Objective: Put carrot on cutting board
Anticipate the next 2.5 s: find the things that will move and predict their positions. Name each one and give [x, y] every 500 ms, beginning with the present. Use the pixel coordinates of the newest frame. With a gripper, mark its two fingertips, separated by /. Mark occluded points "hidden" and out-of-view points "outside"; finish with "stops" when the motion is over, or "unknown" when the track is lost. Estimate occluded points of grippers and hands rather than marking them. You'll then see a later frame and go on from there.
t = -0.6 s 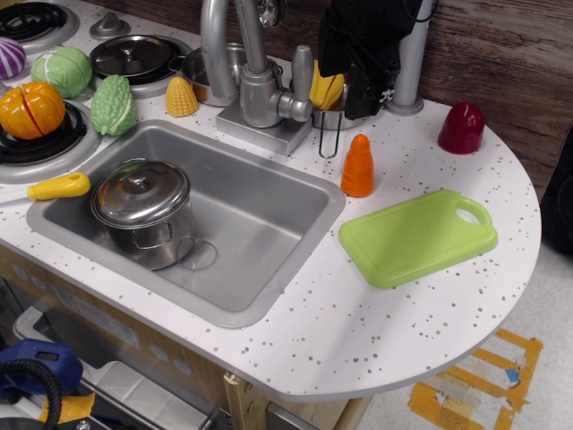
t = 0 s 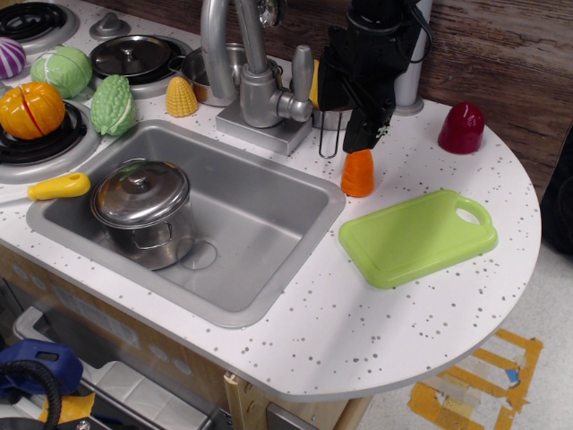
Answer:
orange toy carrot: [358, 168] [358, 168] [358, 170] [365, 170] [396, 159] [402, 210]
black robot gripper: [325, 107]/[351, 150] [333, 129]/[360, 171] [345, 148]/[369, 183] [356, 158]/[375, 183] [385, 149]/[408, 173] [389, 197]/[416, 224]

